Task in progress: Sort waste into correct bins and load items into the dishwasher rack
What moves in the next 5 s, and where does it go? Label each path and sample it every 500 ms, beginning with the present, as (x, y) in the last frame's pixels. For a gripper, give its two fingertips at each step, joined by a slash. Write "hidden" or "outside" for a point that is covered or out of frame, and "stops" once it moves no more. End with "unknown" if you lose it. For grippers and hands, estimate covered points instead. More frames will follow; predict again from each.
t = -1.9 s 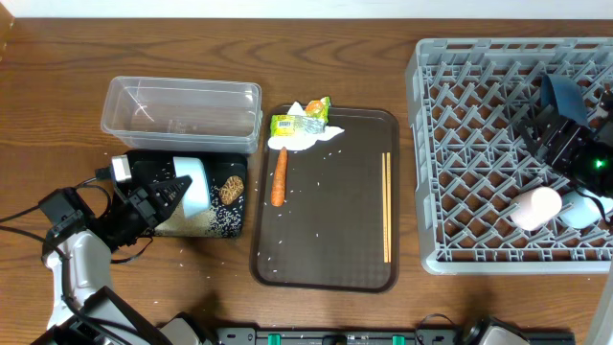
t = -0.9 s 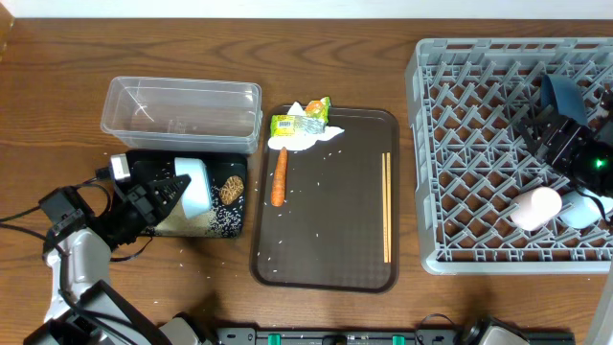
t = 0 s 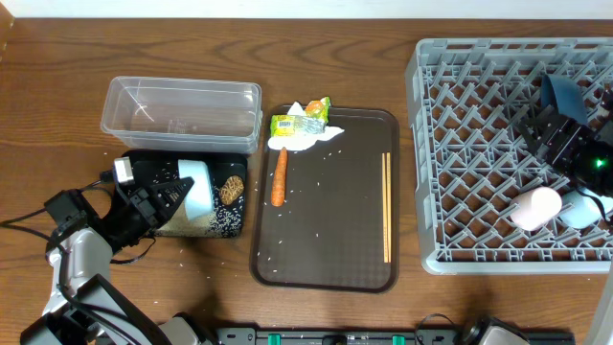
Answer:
light blue bowl: (196, 189) (201, 193) (202, 193) (201, 195) (200, 194) (219, 188) (242, 146) (272, 147) (284, 150) (283, 145) (282, 141)
robot's left gripper: (189, 181)/(189, 181) (192, 184)/(192, 184) (193, 184)/(193, 184) (193, 183)/(193, 183) (193, 184)/(193, 183) (207, 181)/(207, 181) (240, 151)/(240, 152) (268, 150)/(268, 151) (286, 157)/(286, 158) stops
robot's right gripper: (523, 124)/(548, 141) (523, 124)/(549, 140) (523, 124)/(549, 141) (521, 128)/(546, 145) (521, 130)/(547, 148) (513, 128)/(538, 140) (411, 146)/(412, 146) (313, 151)/(313, 151) (297, 157)/(297, 157) (301, 150)/(302, 150) (300, 149)/(301, 148)

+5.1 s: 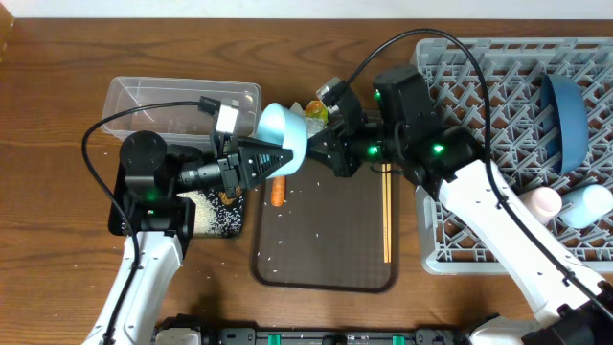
light blue bowl: (282, 140) (298, 160) (310, 184) (313, 197) (310, 203) (311, 206) (312, 206) (312, 206) (312, 206) (310, 207) (317, 201)
robot's left gripper: (289, 155)/(289, 155) (296, 161)/(296, 162) (318, 185)/(319, 185) (330, 202)/(331, 202) (332, 206)/(335, 209) (329, 199)/(343, 211) (336, 203)/(350, 218) (331, 177)/(350, 192) (214, 160)/(244, 162) (186, 169)/(238, 167) (190, 169)/(241, 167)
robot's right gripper: (301, 150)/(302, 149) (348, 143)/(356, 142) (391, 122)/(400, 121) (431, 111)/(445, 109) (434, 113)/(455, 112) (431, 112)/(458, 111) (426, 117)/(454, 116) (401, 140)/(423, 138) (337, 179)/(351, 176) (322, 210)/(333, 209) (329, 212)/(329, 212)

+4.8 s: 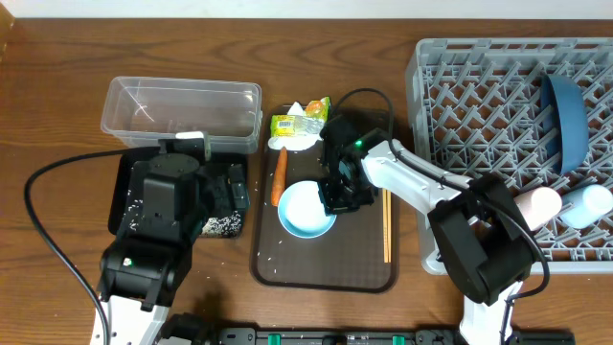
light blue bowl: (306, 209) (333, 190) (396, 157) (459, 125) (505, 100) (486, 107) (479, 112) (466, 134) hidden hidden hidden
robot's right gripper: (328, 212)/(330, 212) (356, 195)/(356, 195) (461, 103)/(461, 103) (545, 99)/(545, 99) (519, 104)/(519, 104) (496, 108)/(496, 108) (503, 109)/(503, 109) (481, 125)/(490, 120) (438, 155)/(471, 138) (392, 136)/(437, 124) (339, 165)/(353, 162)

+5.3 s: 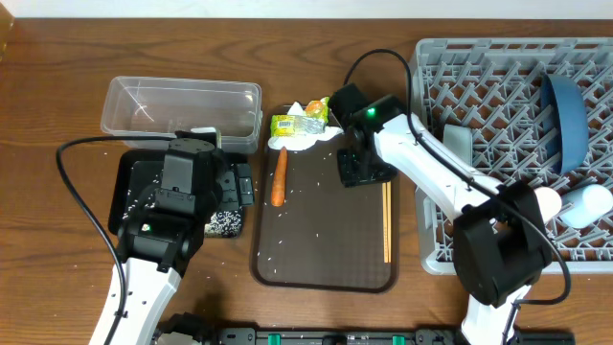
wooden chopstick: (385, 208) (385, 208) (376, 206) (369, 196) (443, 142) (519, 125) (489, 139) hidden (470, 129) stops
robot's right gripper: (351, 182)/(369, 180) (367, 195)/(385, 194) (369, 202)/(382, 202) (371, 198)/(371, 198) (434, 117)/(434, 117) (526, 115)/(526, 115) (478, 123)/(506, 122) (377, 144)/(399, 140) (361, 193)/(380, 190) (377, 195)/(393, 194) (379, 199)/(379, 199)

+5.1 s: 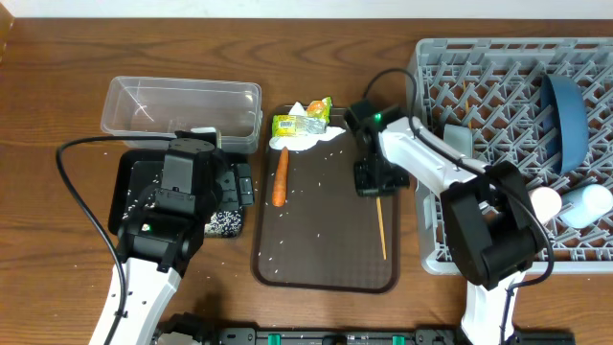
wooden chopstick: (379, 205) (423, 158) (511, 126) (481, 149) (487, 150) (490, 159) stops
robot's left gripper: (196, 172)/(245, 170) (196, 172)/(245, 170) (196, 172)/(245, 170) (196, 172)/(245, 170) (196, 172)/(245, 170) (195, 172)/(245, 170) (206, 163)/(255, 165) (248, 145)/(290, 151) (286, 117)/(326, 134) (297, 123)/(317, 133) (299, 120)/(300, 120)
robot's right gripper: (377, 194)/(377, 194) (418, 109)/(418, 109) (513, 111)/(513, 111) (480, 112)/(511, 111) (409, 112)/(462, 97) (395, 123)/(447, 104) stops

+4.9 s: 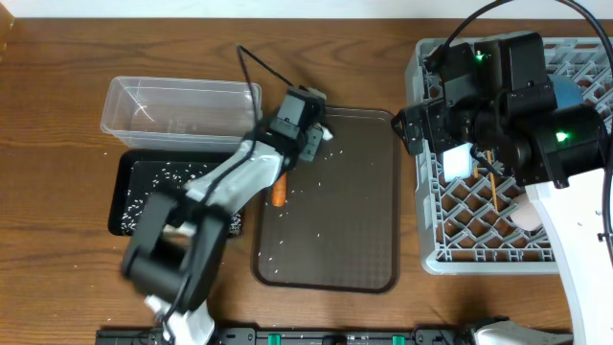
yellow-green snack wrapper: (299, 114) (288, 107) (239, 67) hidden hidden (186, 126) stops
crumpled white napkin: (302, 127) (293, 123) (243, 101) (226, 122) stops
orange carrot: (281, 177) (281, 177) (281, 177) (281, 177) (281, 177) hidden (281, 177) (281, 177) (278, 180) (251, 184) (217, 184)
robot's left gripper: (301, 126)/(302, 127) (289, 125)/(290, 125) (216, 99)/(218, 99) (204, 119)/(238, 121) (254, 165)/(282, 171) (273, 194)/(294, 201) (270, 190)/(289, 196) (275, 187)/(290, 194) (279, 193)/(286, 197) (248, 198)/(256, 201) (207, 215)/(215, 215)

